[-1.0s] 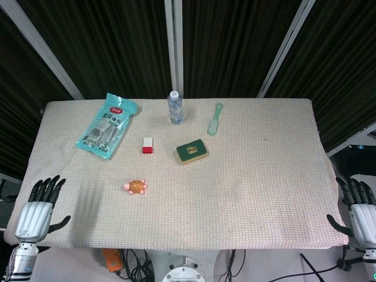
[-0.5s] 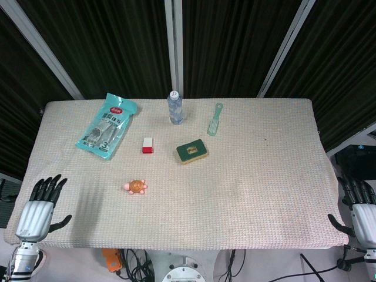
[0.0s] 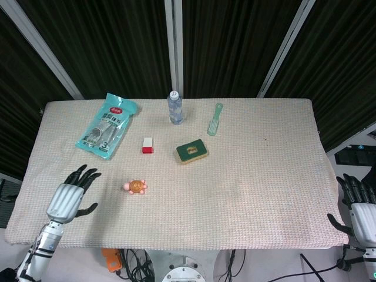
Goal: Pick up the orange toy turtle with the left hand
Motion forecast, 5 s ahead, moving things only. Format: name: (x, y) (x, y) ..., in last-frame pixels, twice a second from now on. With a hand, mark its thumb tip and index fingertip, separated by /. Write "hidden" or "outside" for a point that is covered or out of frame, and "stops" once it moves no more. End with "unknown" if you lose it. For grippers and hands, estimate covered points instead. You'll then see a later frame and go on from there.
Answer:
orange toy turtle: (136, 187) (136, 187) (136, 187) (136, 187) (135, 187) (134, 188) (132, 190) (130, 192) stops
left robot hand: (97, 204)/(100, 174) (129, 199)/(137, 172) (134, 197)/(141, 176) (135, 196)/(140, 178) (135, 193)/(138, 182) (135, 193)/(136, 183) (133, 195)/(135, 185) (130, 198)/(133, 186) (130, 195)/(131, 186) stops
right robot hand: (328, 214)/(337, 177) (335, 215)/(345, 179) (338, 215)/(345, 180) stops

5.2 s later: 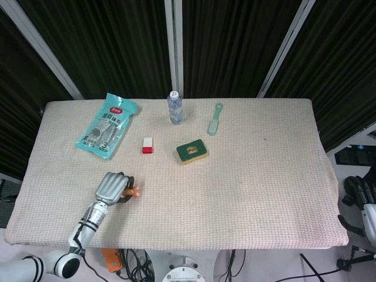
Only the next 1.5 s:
orange toy turtle: (129, 192) (130, 189) (136, 190) (136, 190)
left robot hand: (130, 196)/(130, 188) (128, 193)/(129, 182) (109, 198)/(113, 165) (68, 207)/(62, 170)
right robot hand: (338, 216)/(345, 180) (339, 215)/(345, 178) (336, 213)/(342, 170) (328, 213)/(337, 176)

